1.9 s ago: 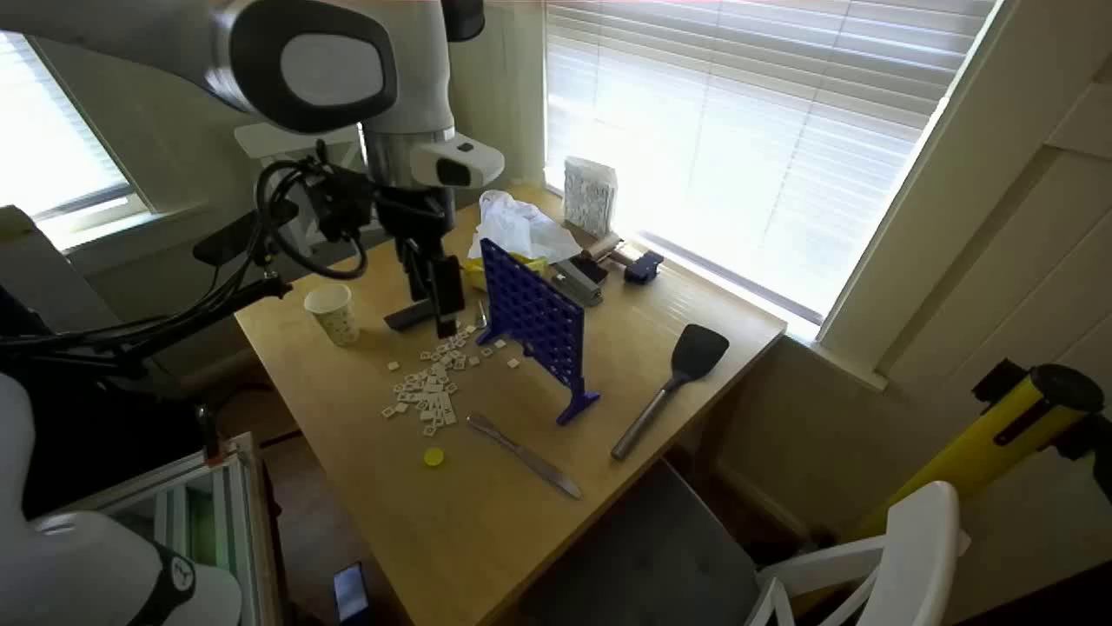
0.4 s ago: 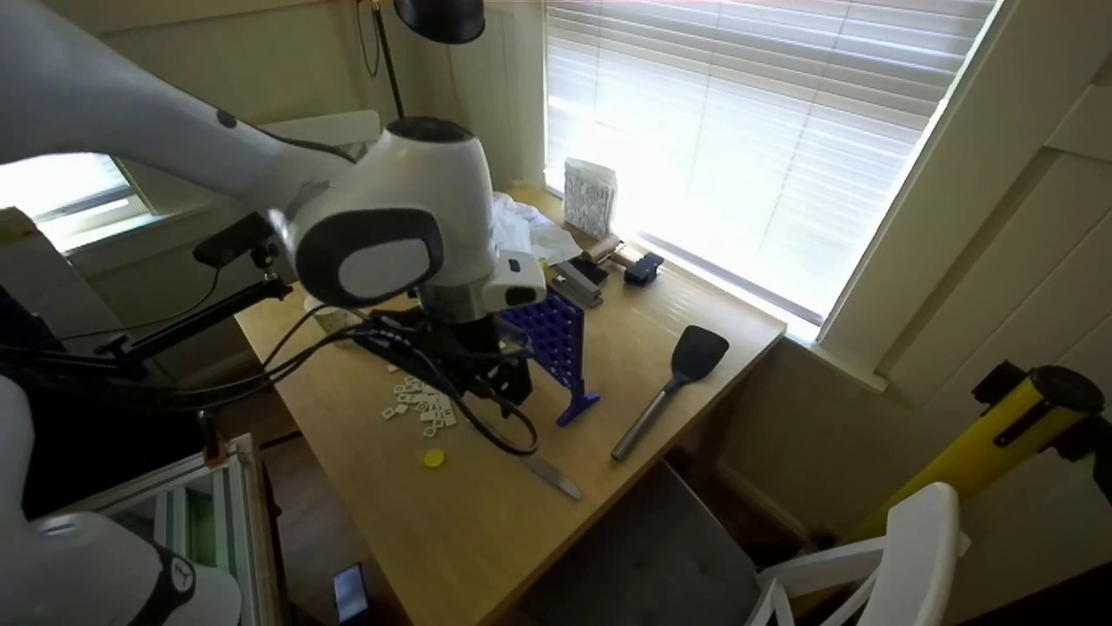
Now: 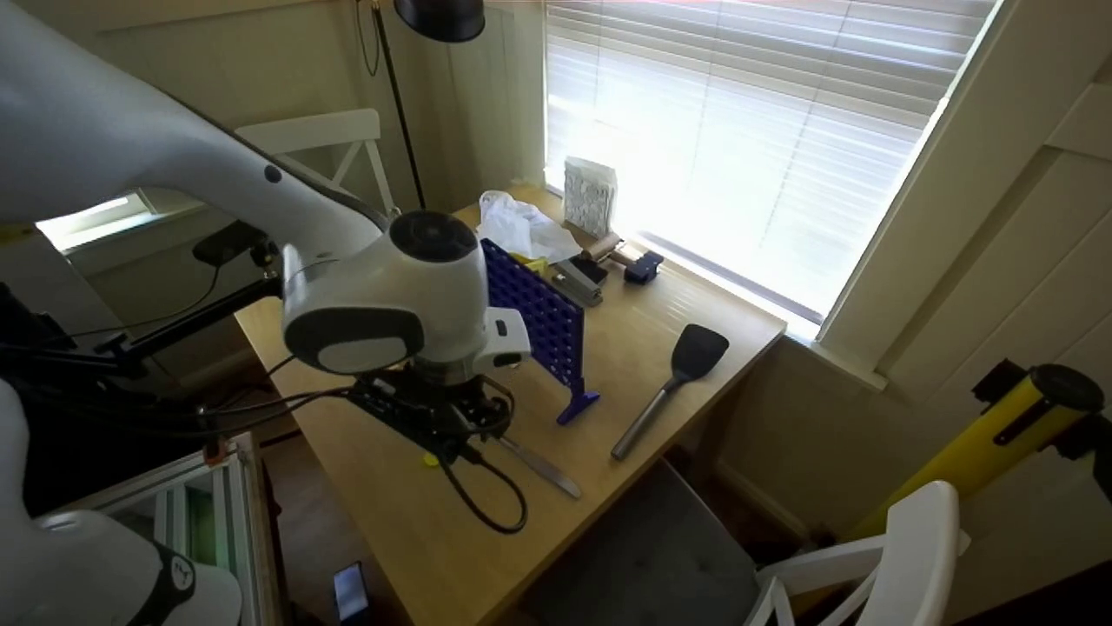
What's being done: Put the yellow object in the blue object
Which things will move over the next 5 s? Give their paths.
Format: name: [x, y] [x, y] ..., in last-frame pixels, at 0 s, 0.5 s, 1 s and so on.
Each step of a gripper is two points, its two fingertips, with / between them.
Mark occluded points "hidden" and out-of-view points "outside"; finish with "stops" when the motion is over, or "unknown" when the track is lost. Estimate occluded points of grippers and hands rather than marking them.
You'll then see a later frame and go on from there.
gripper: [486, 437]/[437, 408] [480, 438]/[432, 407] [473, 454]/[433, 419] [479, 484]/[443, 450] [474, 488]/[438, 455] [472, 484]/[436, 451] [469, 485]/[433, 454] [463, 482]/[440, 463] [462, 477]/[446, 465] stops

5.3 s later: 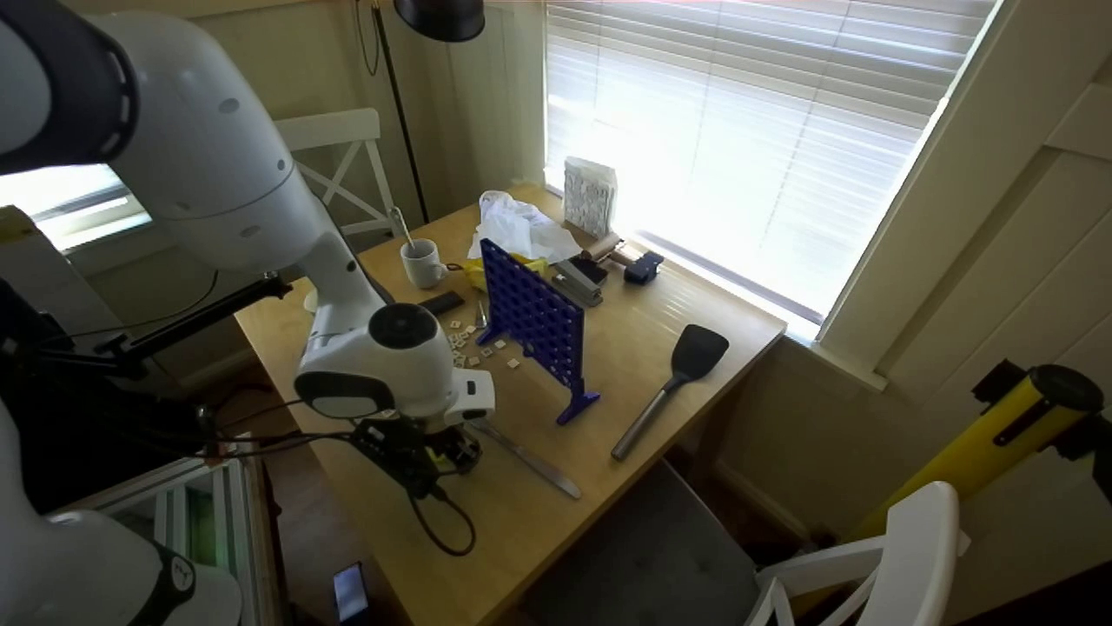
yellow disc: [434, 457] [434, 457] [434, 457] [434, 457] [434, 457] [435, 457] [436, 456] [439, 451] hidden hidden [471, 336]
gripper: [464, 469]/[442, 453] [462, 462]/[441, 447] [461, 464]/[441, 449] [458, 466]/[438, 450] [457, 471]/[438, 455] [457, 470]/[441, 457] [452, 459]/[450, 457] [455, 455]/[453, 454] [469, 416]/[466, 415] [475, 385]/[473, 386] [471, 339]/[469, 341]

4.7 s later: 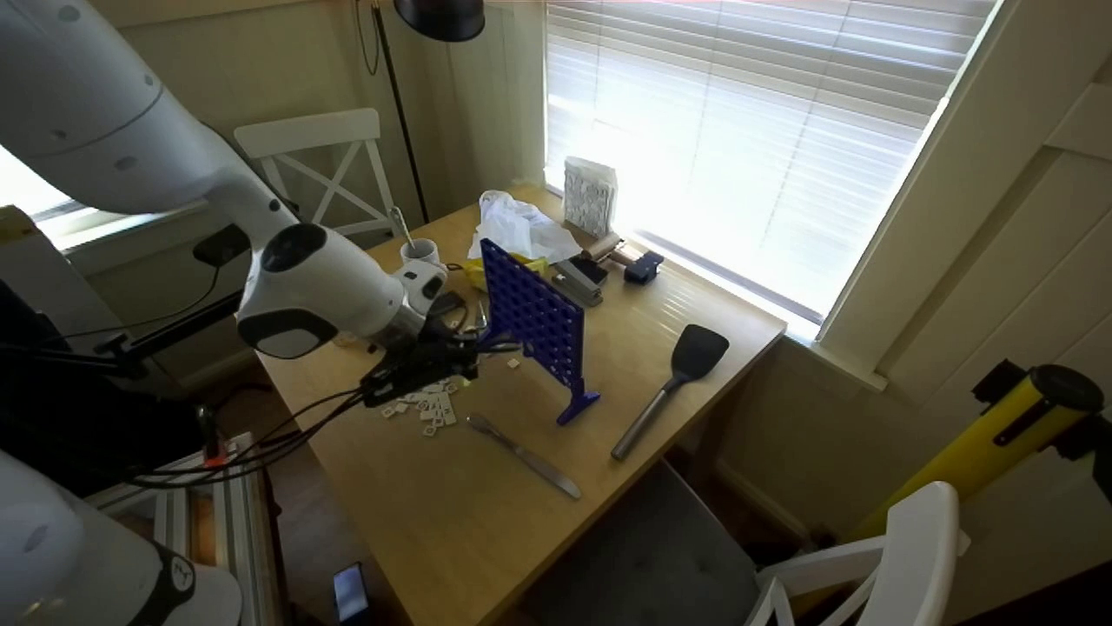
yellow disc: hidden [471, 336] [473, 337] [489, 305] [507, 264] [516, 241] [516, 236] [519, 230] [525, 224] [533, 233] [542, 250]
gripper: [474, 373]/[472, 374] [469, 323]/[467, 324] [470, 329]/[468, 331] [494, 290]/[492, 292] [510, 246]/[509, 249] [518, 226]/[517, 229] [518, 226]/[517, 228] [521, 210]/[520, 212] [524, 213]/[523, 215] [533, 213]/[532, 215] [540, 239]/[539, 241]

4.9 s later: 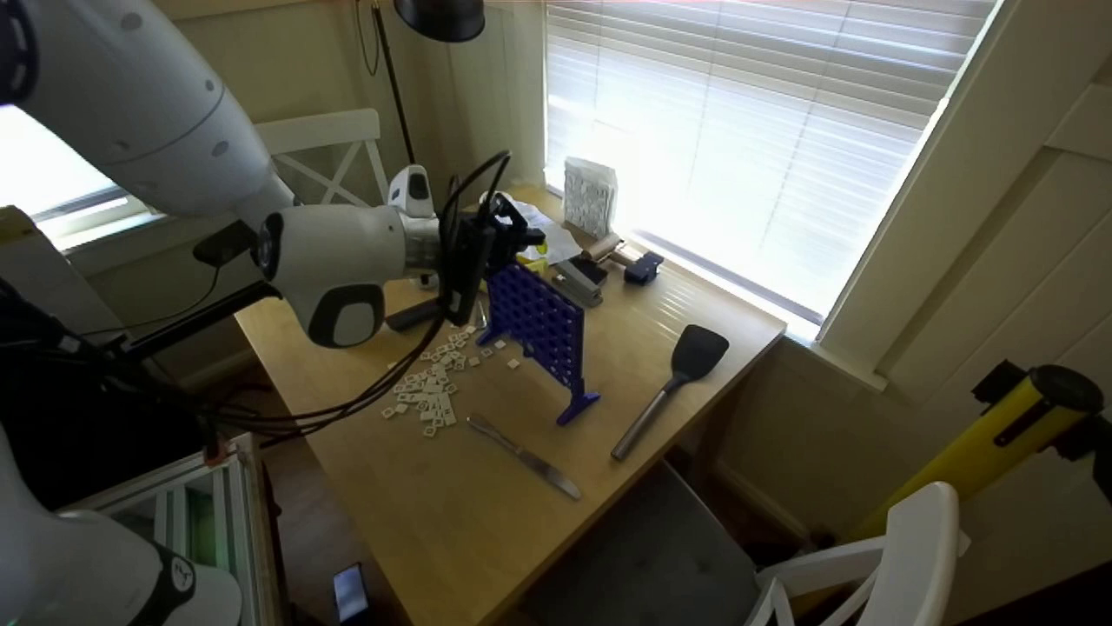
yellow disc: [542, 247] [541, 258] [541, 266] [542, 271] [544, 276] stops
gripper: [540, 234]/[539, 236] [540, 249]/[539, 251] [540, 253]/[539, 255] [543, 258]/[542, 260] [541, 264]/[540, 266] stops

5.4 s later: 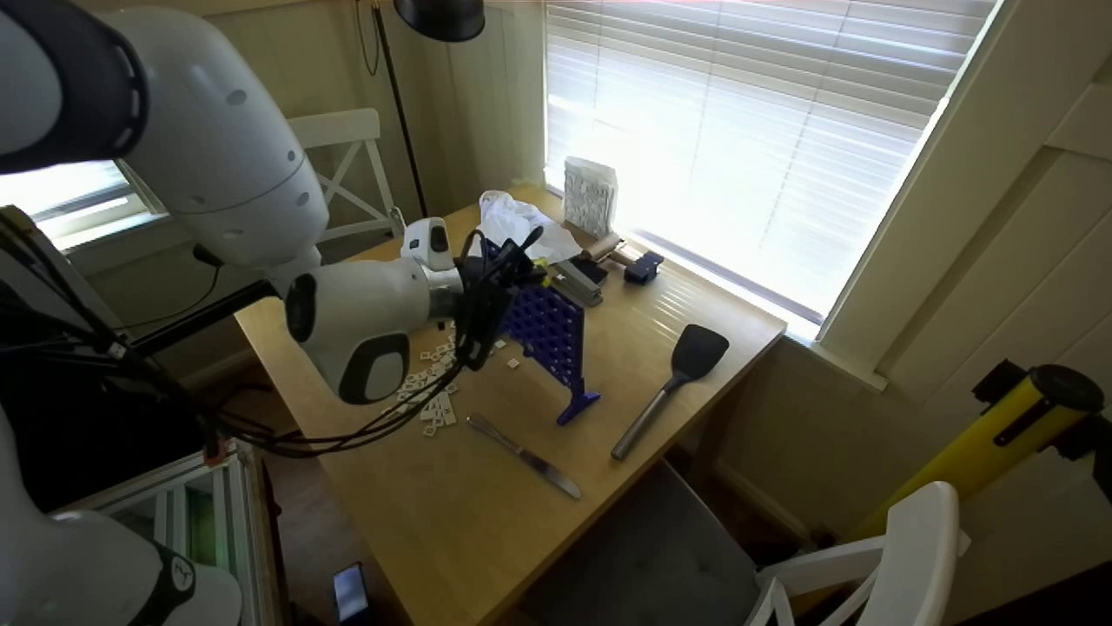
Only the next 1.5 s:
yellow disc: [546, 280] [540, 346] stops
gripper: [541, 270]/[539, 275] [544, 258]/[531, 286] [530, 264]/[500, 303] [515, 259]/[471, 278]

